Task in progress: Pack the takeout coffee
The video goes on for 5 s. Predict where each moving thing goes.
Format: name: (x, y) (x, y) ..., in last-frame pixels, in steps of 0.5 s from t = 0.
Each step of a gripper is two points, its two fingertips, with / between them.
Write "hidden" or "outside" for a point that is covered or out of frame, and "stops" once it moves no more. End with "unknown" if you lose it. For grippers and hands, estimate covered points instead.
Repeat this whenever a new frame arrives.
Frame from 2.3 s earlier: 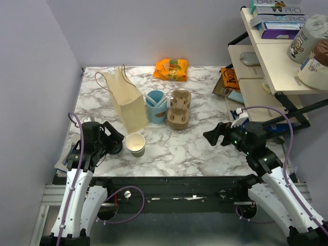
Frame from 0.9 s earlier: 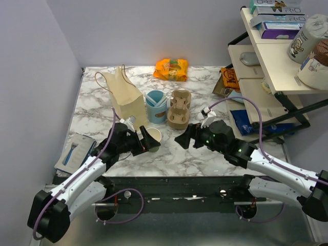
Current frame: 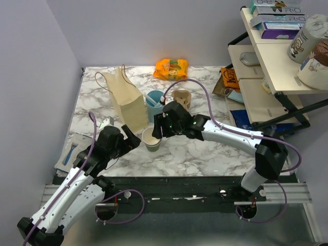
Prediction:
green paper cup: (151, 138) (151, 139) (151, 139) (155, 139) (174, 129) (196, 143) (200, 145) stops
green paper cup: (152, 141) (151, 141) (150, 141) (152, 143) (152, 143) (152, 143) (149, 145) (141, 142) (117, 132) (103, 124) (102, 119)
robot's left gripper: (126, 148)/(139, 140) (123, 150)/(137, 141) (123, 151)/(137, 142) (132, 151)/(145, 144) (134, 150)/(147, 142) (136, 151)/(147, 144) (139, 146)/(143, 143) (135, 144)/(135, 144) (105, 137)/(105, 137) (91, 120)/(91, 120) (91, 123)/(96, 116)
robot's right gripper: (153, 134)/(162, 132) (155, 135)/(160, 134) (158, 135)/(158, 135) (164, 135)/(164, 135) (182, 122)/(182, 122) (207, 144)/(207, 144) (210, 144)/(210, 144) (207, 142)/(214, 144) (206, 135)/(222, 139) (208, 135)/(225, 138) (208, 134)/(226, 137)

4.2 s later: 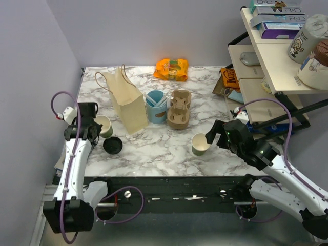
green paper cup: (104, 127) (103, 122) (102, 118) stops
black cup lid: (113, 145) (113, 145) (113, 145) (113, 145) (115, 145) (126, 146) (145, 155) (147, 154) stops
black cup lid: (113, 146) (113, 146) (113, 146) (113, 146) (115, 146) (126, 147) (145, 156) (147, 155) stops
robot's left gripper: (95, 131)/(95, 131) (93, 118)/(93, 118) (88, 127)/(97, 113) (92, 151)/(102, 135) (107, 156)/(113, 149) (121, 155)/(123, 153) (138, 160)/(143, 157) (135, 158)/(140, 156) (136, 158)/(138, 157) stops
robot's right gripper: (207, 134)/(224, 138) (208, 135)/(225, 138) (208, 135)/(225, 138) (208, 134)/(225, 136) (207, 135)/(224, 137) (206, 136)/(222, 137) (192, 142)/(206, 136) (182, 144)/(195, 136) stops

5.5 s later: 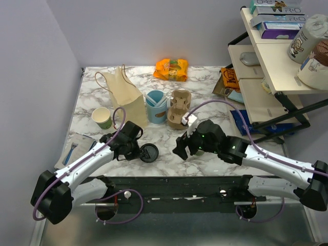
black cup lid: (149, 153) (150, 153) (150, 153) (149, 153) (149, 153) (152, 150) (167, 141) (186, 129) (188, 128) (188, 128) (188, 133)
black cup lid: (149, 154) (150, 154) (150, 154) (149, 154) (149, 154) (149, 154) (149, 153) (149, 153) (139, 152) (125, 152) (104, 153)
robot's left gripper: (141, 156)/(141, 156) (142, 157)/(142, 157) (143, 157)/(143, 157) (142, 158)/(142, 158) (142, 158)/(142, 158) (135, 160)/(150, 151) (131, 156)/(145, 147) (131, 159)/(142, 154) (138, 155)/(138, 155) (119, 157)/(119, 157) (97, 163)/(103, 153)
robot's right gripper: (173, 151)/(182, 140) (157, 168)/(157, 154) (153, 172)/(151, 161) (152, 170)/(150, 160) (151, 165)/(151, 163) (152, 162)/(152, 162) (171, 144)/(171, 144) (182, 137)/(182, 137) (183, 137)/(183, 137) stops

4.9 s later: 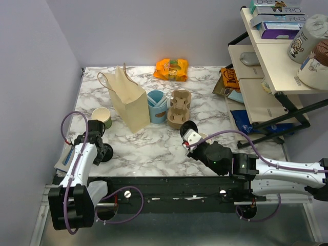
black cup lid: (189, 131) (178, 147) (173, 148) (172, 138) (175, 128) (180, 121) (181, 120) (181, 120) (183, 126) (185, 131) (188, 129)
robot's left gripper: (98, 162)/(102, 154) (107, 154)/(117, 140) (125, 142)/(135, 137) (138, 137)/(145, 136) (162, 128)/(165, 131) (172, 121)/(172, 125) (178, 123)/(177, 124) (177, 124)/(177, 124) (175, 129)/(175, 129) (184, 134)/(184, 134) (186, 134)/(186, 134)
robot's right gripper: (184, 139)/(184, 139) (177, 152)/(177, 152) (173, 172)/(173, 172) (168, 152)/(168, 152) (181, 127)/(181, 127) (187, 120)/(187, 120) (191, 120)/(191, 120) (188, 122)/(184, 121) (195, 124)/(199, 117) (187, 130)/(193, 125) (192, 129)/(193, 128)

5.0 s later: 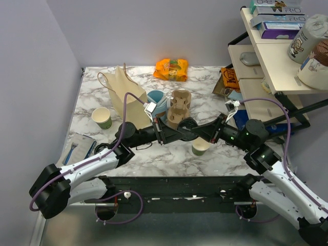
green paper cup: (201, 145) (201, 145) (201, 145) (199, 146) (184, 150) (163, 155) stops
black cup lid: (188, 129) (194, 128) (211, 127) (217, 128) (208, 131) (190, 135) (179, 143) (169, 148) (166, 148) stops
robot's left gripper: (186, 134)/(186, 134) (179, 134)/(185, 135) (179, 139)/(192, 138) (189, 142)/(197, 143) (180, 144)/(180, 144) (155, 153)/(155, 153) (146, 152)/(160, 148) (136, 149)/(150, 143) (144, 149)/(157, 143) (145, 149)/(157, 144) (146, 151)/(159, 146)
robot's right gripper: (192, 129)/(193, 128) (197, 128)/(198, 128) (217, 126)/(218, 126) (222, 128)/(223, 128) (218, 130)/(219, 130) (195, 135)/(195, 135) (184, 139)/(184, 139) (170, 148)/(171, 148) (168, 146)/(169, 146) (167, 146)/(168, 146) (168, 147)/(172, 147)

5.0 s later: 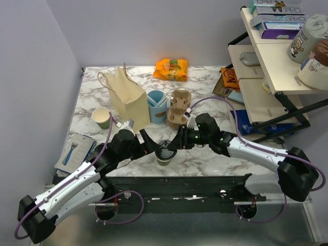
green paper cup: (164, 155) (164, 155) (163, 155) (163, 156) (162, 156) (162, 157) (161, 158) (161, 158) (161, 159) (161, 159) (162, 162)
black cup lid: (166, 150) (166, 150) (165, 151) (165, 152) (164, 152) (163, 153) (162, 155) (161, 156) (161, 156) (161, 156) (162, 160)
robot's left gripper: (146, 151)/(158, 146) (147, 151)/(160, 146) (150, 152)/(162, 147) (151, 153)/(162, 148) (152, 153)/(161, 149) (152, 154)/(162, 149) (153, 155)/(163, 150) (152, 156)/(162, 151) (151, 157)/(161, 152) (150, 158)/(161, 152) (153, 163)/(162, 158)
robot's right gripper: (168, 147)/(172, 147) (169, 146)/(174, 146) (169, 146)/(174, 146) (168, 149)/(172, 148) (166, 146)/(174, 144) (164, 150)/(172, 148) (163, 152)/(170, 150) (164, 152)/(170, 150) (165, 154)/(171, 152) (160, 148)/(168, 145) (162, 151)/(167, 149)

